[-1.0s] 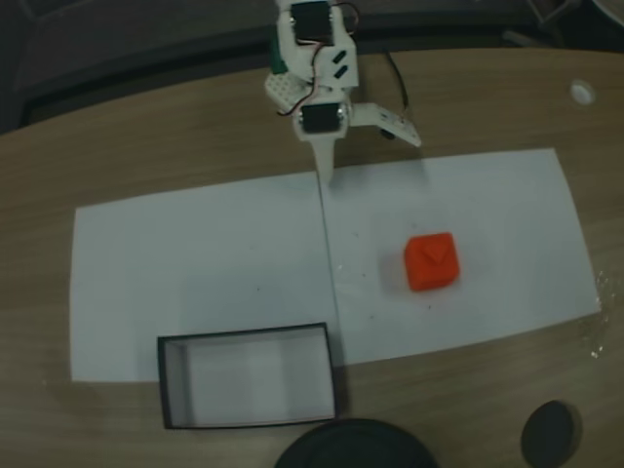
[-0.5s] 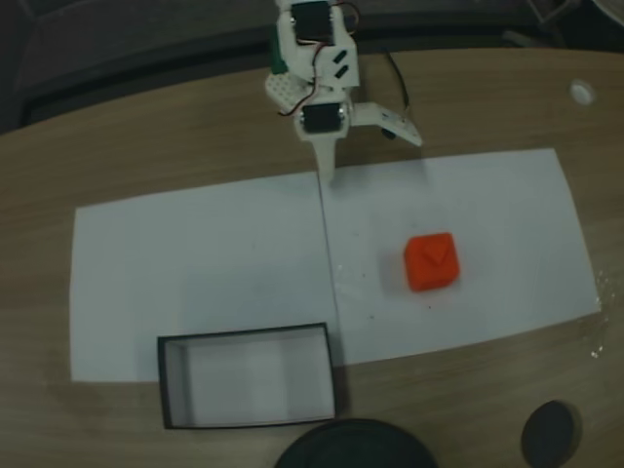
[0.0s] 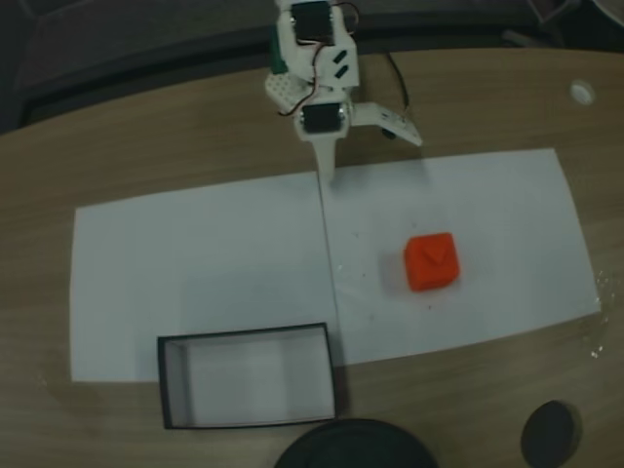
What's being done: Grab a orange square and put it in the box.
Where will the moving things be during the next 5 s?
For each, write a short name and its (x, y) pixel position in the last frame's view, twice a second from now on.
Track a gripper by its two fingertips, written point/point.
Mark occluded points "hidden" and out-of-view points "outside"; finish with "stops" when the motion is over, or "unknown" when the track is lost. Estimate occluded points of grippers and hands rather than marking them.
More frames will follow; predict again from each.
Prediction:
orange cube: (431, 261) (431, 261) (431, 261) (431, 261) (431, 260) (395, 275) (307, 319) (237, 358) (240, 381) (241, 382) (242, 371)
gripper: (329, 181)/(329, 181) (352, 180)/(352, 182) (430, 145)/(473, 161) (415, 205)/(454, 266) (405, 235)/(429, 288) (415, 240)/(431, 271) (351, 286)/(365, 324) (228, 333)/(222, 374) (240, 339)/(233, 381) (242, 320)/(230, 377) (325, 197)/(327, 206)

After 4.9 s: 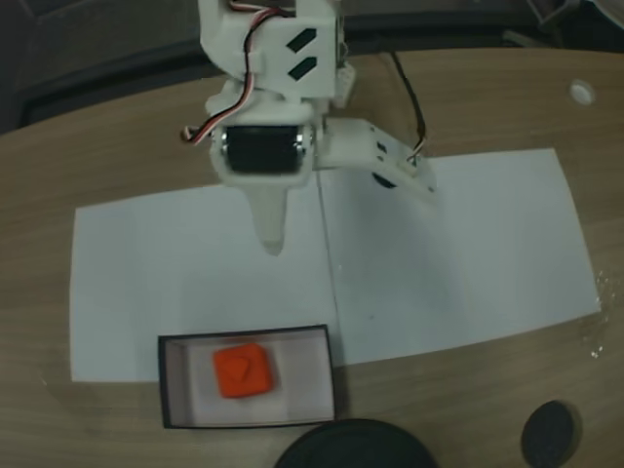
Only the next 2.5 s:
gripper: (282, 240)/(281, 250) (367, 93)/(370, 93) (352, 74)/(352, 74) (334, 70)/(334, 70) (328, 152)/(328, 152) (330, 193)/(330, 193)

